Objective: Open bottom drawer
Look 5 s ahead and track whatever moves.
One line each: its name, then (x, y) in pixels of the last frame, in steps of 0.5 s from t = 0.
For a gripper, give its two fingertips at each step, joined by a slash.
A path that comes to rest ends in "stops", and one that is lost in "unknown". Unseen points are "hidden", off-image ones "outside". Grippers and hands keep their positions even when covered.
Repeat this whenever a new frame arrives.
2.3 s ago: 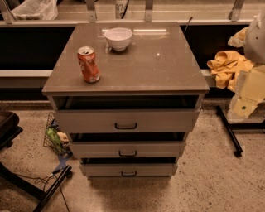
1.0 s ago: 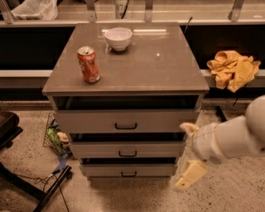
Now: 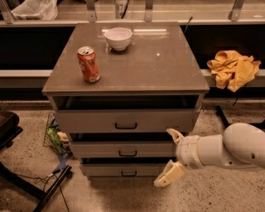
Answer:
robot gripper with yellow fingers: (167, 130)/(156, 185) (162, 137)/(149, 188) (157, 149)/(145, 195) (159, 151)/(146, 197) (166, 160)/(152, 203) (167, 163)/(154, 204) (163, 164)/(151, 203) (158, 164)/(145, 201) (155, 165)/(142, 200) (155, 159)/(141, 190) (151, 158)/(140, 183)

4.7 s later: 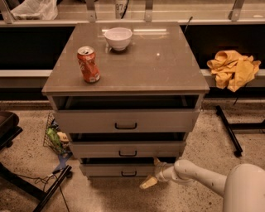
robot gripper with yellow fingers: (154, 157)/(141, 187) (150, 159)/(140, 181) (145, 160)/(138, 174) (143, 164)/(139, 174) (149, 169)/(149, 172) (154, 177)/(154, 180) (154, 189)/(154, 191) (154, 185)/(152, 190) (154, 172)/(147, 190) (159, 163)/(148, 192) (158, 160)/(147, 191)

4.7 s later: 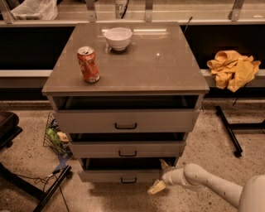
grey drawer with black handle: (128, 171) (128, 171) (128, 171) (128, 172) (128, 172) (128, 173) (128, 174) (128, 175) (128, 176) (128, 177) (128, 178)
robot gripper with yellow fingers: (160, 159)/(149, 193) (156, 160)/(147, 190) (152, 161)/(145, 188) (149, 166)/(145, 182) (147, 171)/(145, 177) (146, 171)/(145, 178) (147, 174)/(146, 181) (147, 176)/(145, 183) (147, 178)/(146, 186) (148, 182)/(147, 189) (149, 184)/(147, 190)

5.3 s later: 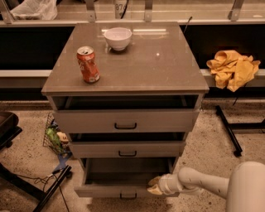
grey drawer with black handle: (128, 178) (128, 178) (128, 178) (128, 178) (128, 178) (128, 178) (128, 178) (128, 178) (128, 181) (128, 185) (128, 189)
robot gripper with yellow fingers: (148, 184)/(147, 190) (147, 173)/(147, 175) (147, 170)/(147, 172) (147, 169)/(147, 171) (152, 162)/(149, 177) (153, 166)/(152, 175) (154, 172)/(154, 174) (153, 177)/(153, 179) (154, 183)/(154, 185) (156, 190)/(156, 192) (157, 199)/(157, 202)

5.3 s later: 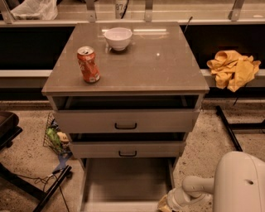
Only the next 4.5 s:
robot gripper with yellow fingers: (158, 205)/(158, 208) (156, 205)/(156, 207) (153, 203)/(153, 205) (153, 203)/(153, 205) (156, 209)/(156, 210) (156, 210)/(156, 210) (157, 210)/(157, 210) (157, 210)/(157, 210) (156, 207)/(155, 210) (156, 204)/(153, 210)

